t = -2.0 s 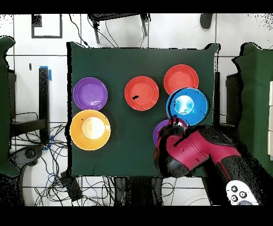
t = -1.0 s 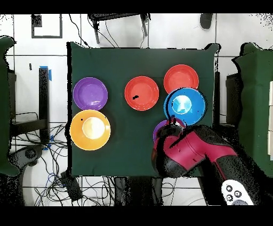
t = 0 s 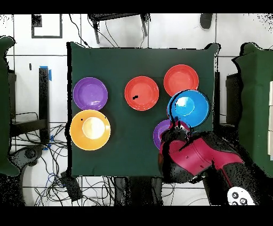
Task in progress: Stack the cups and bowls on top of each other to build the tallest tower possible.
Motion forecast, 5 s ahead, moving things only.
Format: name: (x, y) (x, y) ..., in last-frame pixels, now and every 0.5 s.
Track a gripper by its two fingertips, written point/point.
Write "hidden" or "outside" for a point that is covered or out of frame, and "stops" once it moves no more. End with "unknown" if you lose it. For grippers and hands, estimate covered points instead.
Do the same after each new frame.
blue bowl: (189, 109) (193, 110) (192, 111) (189, 114) (186, 115) (186, 116) stops
gripper: (176, 120)/(176, 120) (180, 121)/(180, 121) (178, 122)/(178, 122) (173, 124)/(173, 124) (173, 126)/(173, 126) (174, 127)/(174, 127) (173, 127)/(173, 127) stops

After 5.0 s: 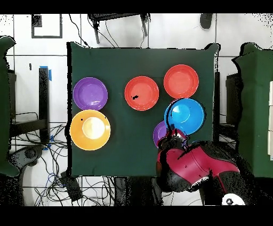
blue bowl: (185, 117) (183, 116) (182, 115) (181, 114) (179, 113) (180, 113) (184, 113) (185, 112) (181, 110) (177, 110) (185, 111)
gripper: (171, 127)/(171, 127) (170, 126)/(170, 126) (167, 125)/(167, 125) (167, 124)/(167, 124) (165, 124)/(165, 124) (166, 123)/(166, 123) (170, 122)/(170, 122) (171, 121)/(171, 121) (167, 121)/(167, 121) (164, 121)/(164, 121) (170, 122)/(170, 122)

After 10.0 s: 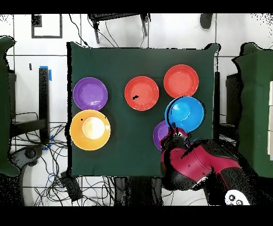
gripper: (173, 125)/(173, 125) (172, 126)/(172, 126) (172, 126)/(172, 126) (168, 127)/(173, 122) (164, 126)/(169, 120) (161, 124)/(166, 117) (164, 122)/(170, 115) (170, 118)/(177, 112) (170, 115)/(177, 109) (169, 117)/(177, 112) (169, 122)/(177, 117)

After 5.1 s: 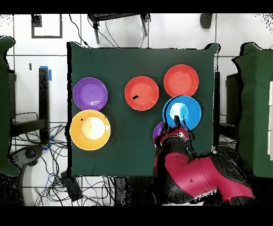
gripper: (168, 123)/(176, 118) (151, 123)/(159, 118) (139, 124)/(145, 118) (128, 116)/(133, 109) (127, 110)/(132, 103) (132, 109)/(137, 103) (132, 110)/(137, 104) (128, 115)/(133, 109) (133, 117)/(138, 111) (135, 115)/(140, 110) (134, 112)/(139, 107)

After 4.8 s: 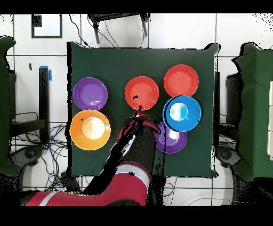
red bowl: (142, 93) (142, 93) (142, 93) (142, 93) (142, 93) (143, 94) (145, 95) (146, 97) (145, 97) (146, 101) (147, 106)
gripper: (135, 113)/(139, 107) (134, 110)/(139, 105) (133, 108)/(138, 103) (135, 108)/(140, 103) (136, 110)/(141, 106) (137, 107)/(137, 107) (139, 108)/(139, 108) (139, 110)/(139, 110) (138, 110)/(138, 110) (137, 112)/(137, 112) (137, 117)/(137, 117)

